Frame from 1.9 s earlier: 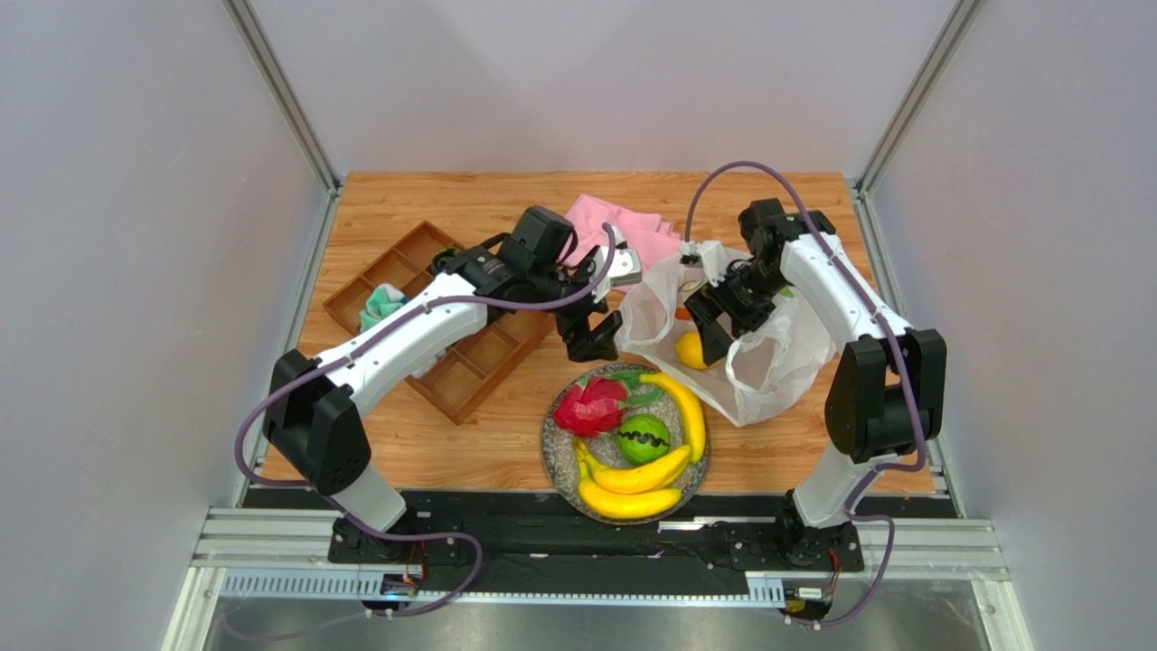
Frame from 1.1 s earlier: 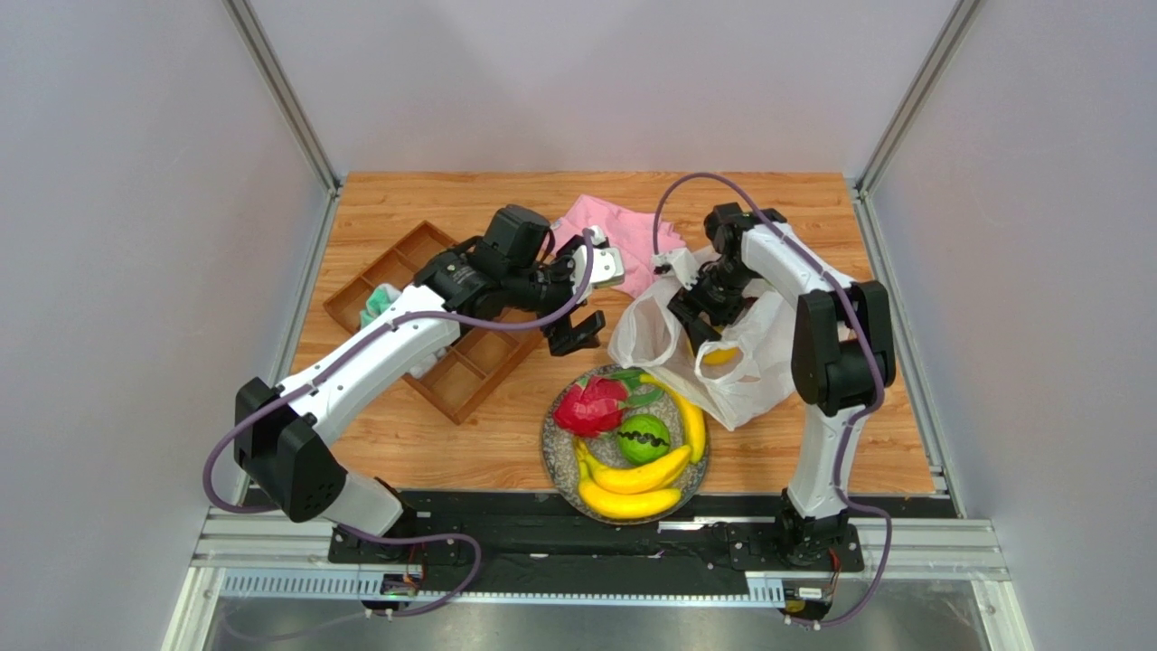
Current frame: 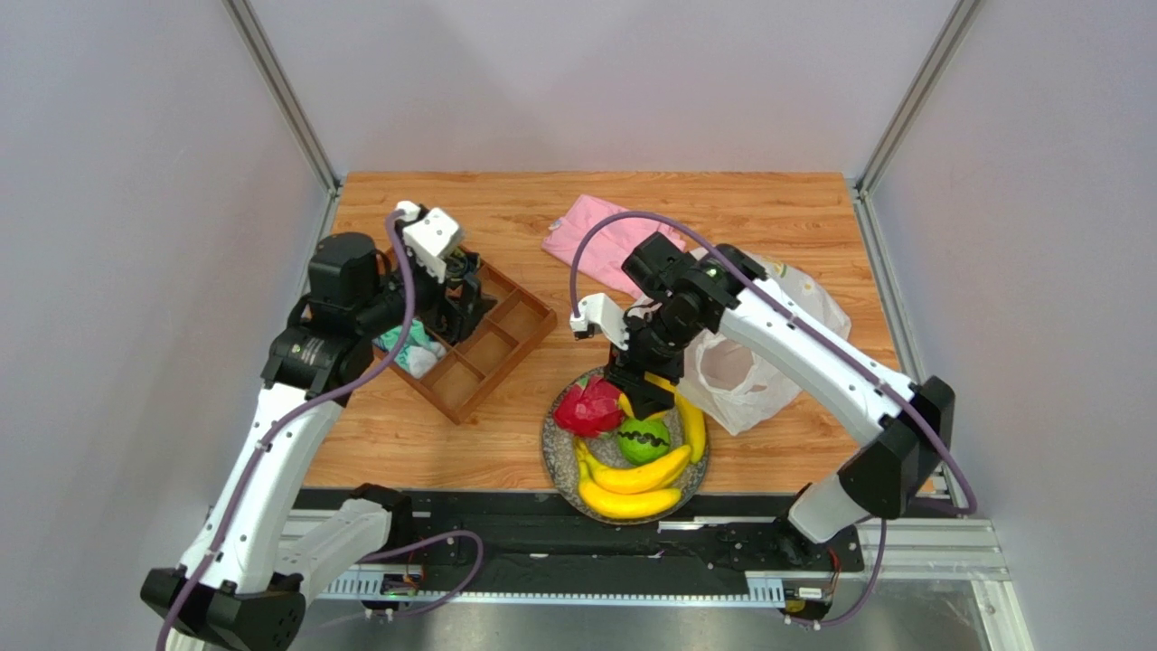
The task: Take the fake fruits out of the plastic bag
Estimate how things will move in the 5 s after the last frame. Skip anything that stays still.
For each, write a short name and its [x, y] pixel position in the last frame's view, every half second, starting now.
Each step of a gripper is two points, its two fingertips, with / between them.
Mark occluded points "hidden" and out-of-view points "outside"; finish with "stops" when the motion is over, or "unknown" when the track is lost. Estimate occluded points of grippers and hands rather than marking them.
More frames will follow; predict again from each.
white plastic bag: [745, 340] [745, 338] [743, 339] [736, 339] [737, 338] [747, 336] [748, 329] [746, 317] [731, 315] [722, 296] [734, 304]
red-orange mango: hidden hidden hidden hidden [694, 311] hidden hidden [683, 282] [680, 281] [682, 286] [692, 295]
dark red grape bunch: hidden hidden hidden hidden hidden [729, 306] [728, 304] [727, 305] [719, 301] [709, 295] hidden
robot's left gripper: [456, 264]/[497, 299] [443, 272]/[484, 300] [450, 274]/[488, 301] [489, 264]/[521, 294] [618, 306]/[632, 354] [658, 307]/[663, 348] [643, 328]/[643, 328] [656, 245]/[656, 245] [643, 300]/[643, 300] [650, 306]/[650, 306] [659, 310]/[659, 310]
robot's right gripper: [639, 414]/[642, 377] [639, 394]/[654, 365] [631, 407]/[654, 372] [657, 335]/[690, 297] [708, 344]/[740, 329] [724, 341]/[755, 337] [718, 282]/[743, 275] [697, 301]/[709, 296] [686, 297]/[722, 294] [675, 265]/[709, 265] [684, 279]/[716, 281]

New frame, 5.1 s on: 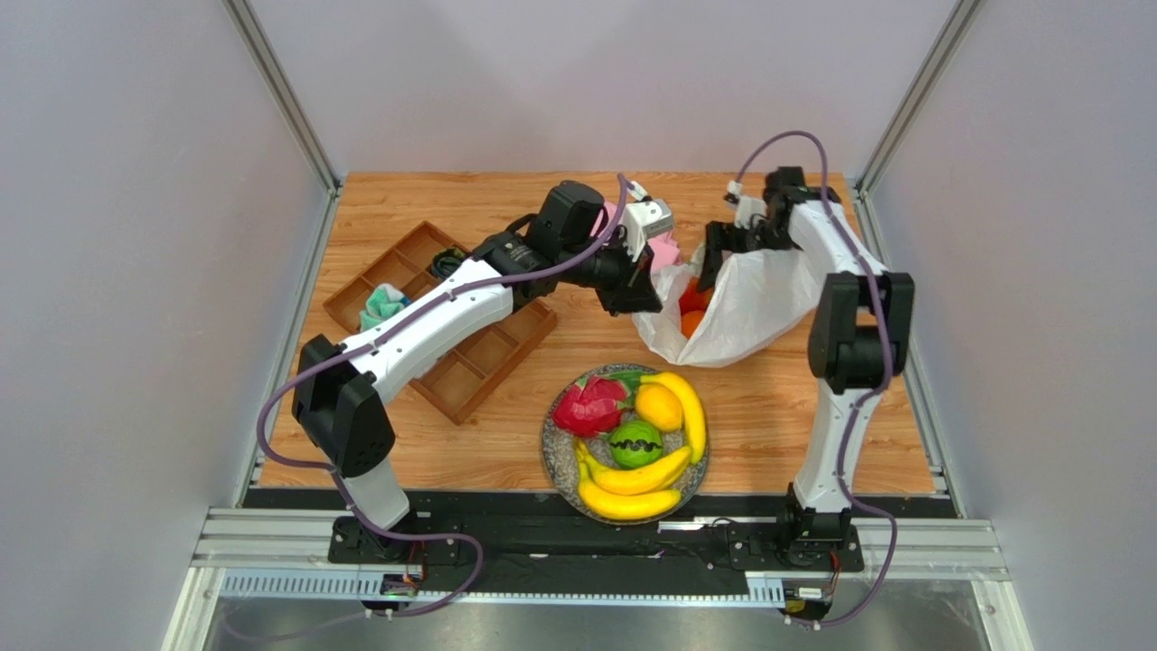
white plastic bag: [736, 306] [785, 340] [785, 352] [789, 350] [781, 340] [777, 321] [781, 325] [796, 325] [801, 322] [806, 322] [810, 317]
red-orange mango: [694, 297] [747, 320] [753, 323] [751, 326] [755, 321] [752, 313] [752, 318] [762, 315] [735, 295] [659, 361] [638, 385]
round orange: [696, 324] hidden [741, 349] [741, 349] [742, 347] hidden hidden hidden hidden hidden hidden
dark red grape bunch: hidden hidden [788, 344] [791, 345] [791, 340] hidden [774, 333] [813, 326] [796, 324] [786, 328] [777, 335]
robot's left gripper: [662, 308]/[662, 308] [695, 309]/[695, 309] [702, 296]/[702, 296] [714, 277]/[714, 277] [720, 260]/[720, 260] [723, 284]/[723, 284] [724, 286]/[724, 286] [723, 275]/[723, 275] [663, 218]/[684, 239] [545, 231]/[567, 263] [491, 221]/[517, 243]
robot's right gripper: [703, 289]/[737, 293] [775, 371]/[817, 372] [754, 314]/[783, 305] [752, 313]/[784, 303] [740, 338]/[765, 334] [737, 305]/[780, 303] [743, 300]/[758, 299] [760, 286]/[777, 278] [731, 266]/[745, 248] [637, 337]/[645, 324] [621, 369]/[631, 365]

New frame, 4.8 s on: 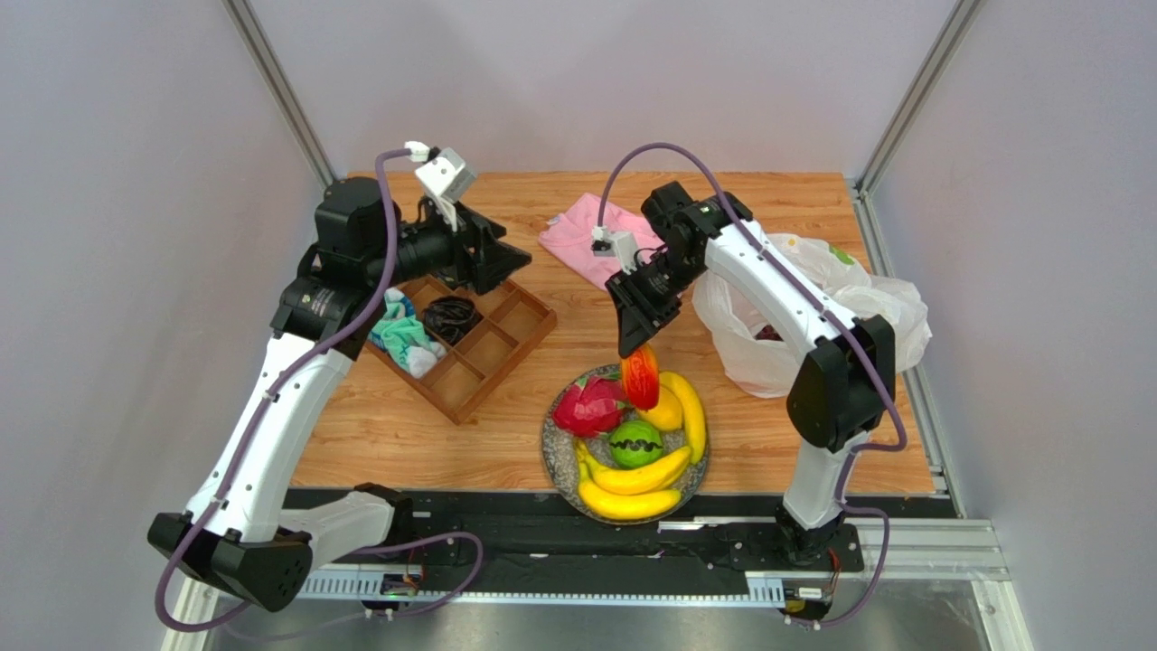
white plastic bag: [806, 316] [816, 318] [821, 321] [823, 322] [823, 322] [824, 322] [824, 322] [821, 322] [825, 325] [829, 329] [831, 335]
yellow lemon: [660, 409] [660, 409] [661, 409] [662, 409] [668, 414] [674, 420] [680, 422] stops
red-orange mango: [640, 378] [635, 397] [637, 396] [638, 389] [644, 396] [653, 407] [650, 392] stops
dark red grape bunch: [777, 335] hidden hidden hidden hidden hidden hidden [797, 333] [804, 338] hidden hidden
single yellow banana: [683, 411] [683, 411] [686, 411] [687, 411] [692, 411] [698, 412] [707, 409] [714, 412] [717, 412] [720, 408] [718, 395]
robot's left gripper: [505, 230]/[530, 255] [500, 232]/[524, 252] [509, 231]/[532, 249] [514, 230]/[535, 246] [520, 229]/[540, 245] [522, 233]/[542, 248] [524, 235]/[543, 250] [541, 240]/[559, 255] [556, 233]/[574, 248] [552, 240]/[570, 256] [553, 249]/[572, 264]
robot's right gripper: [623, 354]/[633, 346] [619, 384]/[631, 382] [613, 377]/[631, 376] [607, 369]/[642, 362] [624, 362]/[643, 357] [631, 385]/[648, 382] [614, 350]/[646, 342] [616, 317]/[642, 307] [701, 379]/[719, 364] [715, 403]/[737, 390] [717, 384]/[727, 379]

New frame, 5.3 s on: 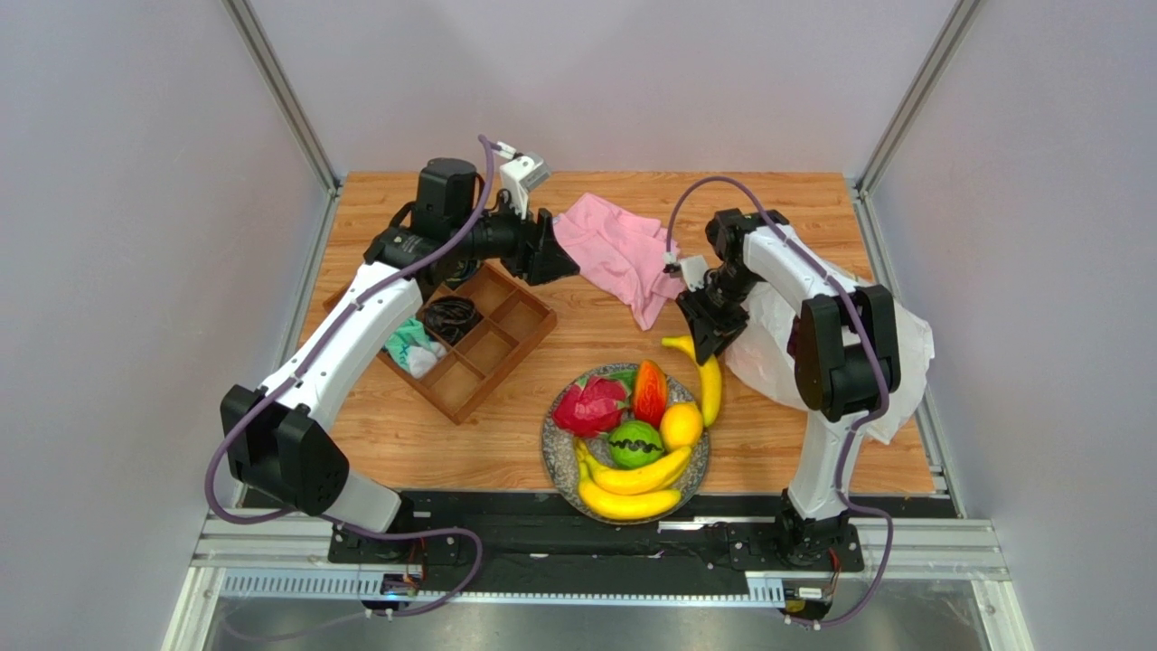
white plastic bag: [830, 340] [828, 340] [828, 340] [826, 341] [823, 342] [823, 341] [822, 340] [817, 342] [794, 355] [779, 358] [765, 358]
yellow lemon: [682, 427] [670, 442] stops
round orange: hidden hidden hidden hidden hidden hidden hidden [757, 354] [731, 359] [721, 357] [709, 346]
dark red grape bunch: hidden hidden hidden hidden [801, 335] [801, 335] [799, 335] [790, 338] [775, 346] [785, 352] hidden
single yellow banana: [703, 374] [677, 379] [673, 387] stops
robot's left gripper: [562, 253]/[579, 269] [566, 258]/[583, 274] [570, 258]/[587, 274] [571, 254]/[589, 271] [597, 223]/[621, 245] [730, 241]/[754, 267] [761, 284]/[782, 311] [745, 341]/[745, 341] [705, 340]/[705, 340] [686, 347]/[686, 347] [686, 342]/[686, 342]
robot's right gripper: [701, 363]/[711, 358] [668, 365]/[677, 360] [668, 374]/[679, 367] [662, 373]/[689, 354] [712, 285]/[748, 245] [770, 305]/[816, 311] [772, 269]/[778, 300] [771, 300]/[793, 332] [797, 367]/[836, 376] [763, 380]/[790, 356] [726, 351]/[760, 331]

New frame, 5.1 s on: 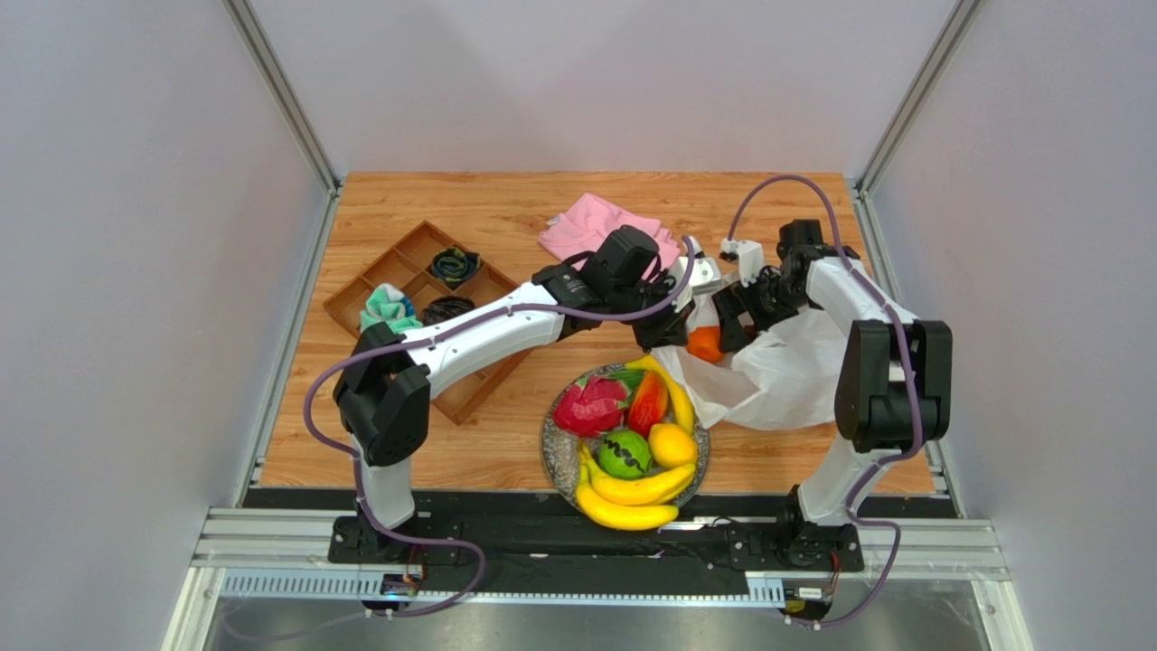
round orange: [707, 344] [704, 344] [705, 340] [721, 327] [729, 314] hidden hidden hidden [564, 455] [565, 449] [571, 444]
robot's left gripper: [687, 342]/[687, 342] [698, 339]/[698, 339] [698, 337]/[698, 337] [705, 303]/[705, 303] [663, 260]/[680, 289] [524, 252]/[549, 288] [436, 264]/[470, 295] [419, 285]/[454, 312] [417, 283]/[451, 307] [428, 266]/[459, 288] [496, 167]/[524, 194]
robot's right gripper: [722, 350]/[755, 330] [701, 353]/[730, 331] [684, 347]/[708, 331] [710, 335]/[732, 313] [728, 345]/[749, 314] [652, 419]/[650, 369] [568, 463]/[542, 426] [574, 457]/[542, 431] [592, 457]/[549, 425] [540, 445]/[497, 403] [680, 302]/[703, 238]

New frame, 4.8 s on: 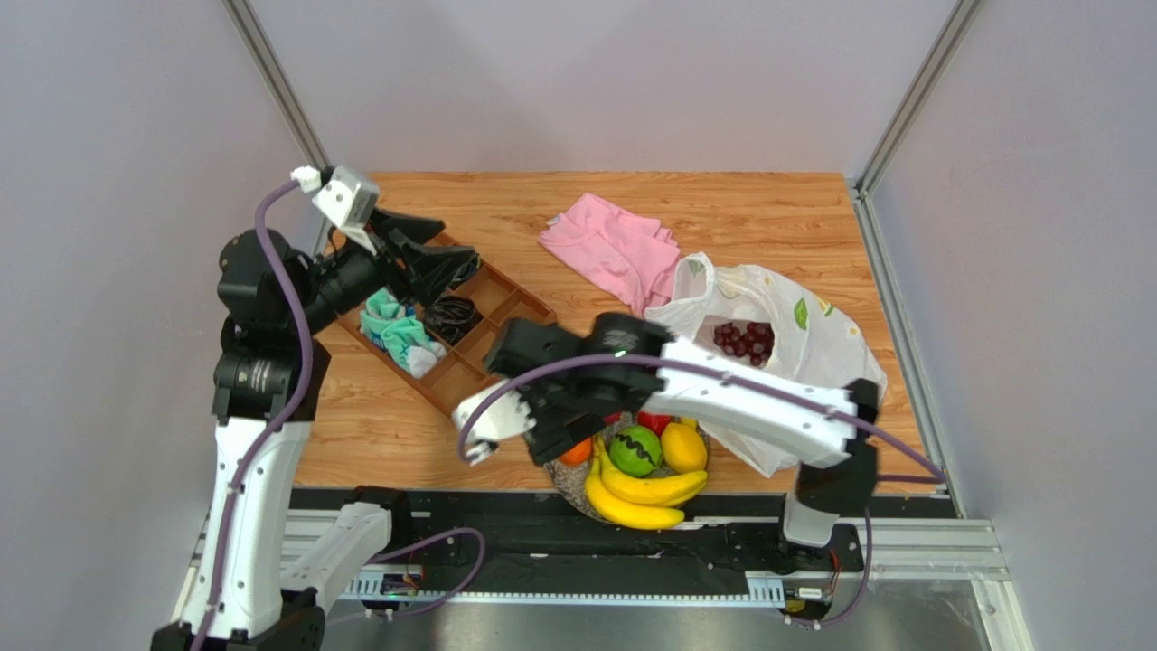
white plastic bag: [770, 358] [770, 358] [766, 361] [762, 363] [761, 367] [761, 354] [755, 338] [771, 319] [777, 327] [765, 288] [714, 258]
dark red grape bunch: [743, 340] [743, 340] [745, 342] [749, 345] [749, 344] [745, 339] [751, 322] [768, 293] [752, 255] [770, 220] [765, 232]
robot's left gripper: [446, 222]/[475, 246] [603, 223]/[618, 249] [696, 279]/[709, 301] [682, 313]/[682, 313] [700, 300]/[700, 300] [708, 283]/[708, 283] [708, 285]/[708, 285] [711, 254]/[711, 254] [711, 251]/[711, 251] [700, 204]/[700, 204] [648, 159]/[687, 189]
robot's right gripper: [571, 411]/[541, 352] [789, 307]/[828, 276] [741, 328]/[763, 321] [812, 416]/[832, 406] [777, 361]/[792, 345] [750, 354]/[765, 320] [757, 325]/[757, 324] [771, 275]/[771, 275] [748, 235]/[749, 235] [786, 171]/[786, 171] [778, 184]/[779, 184]

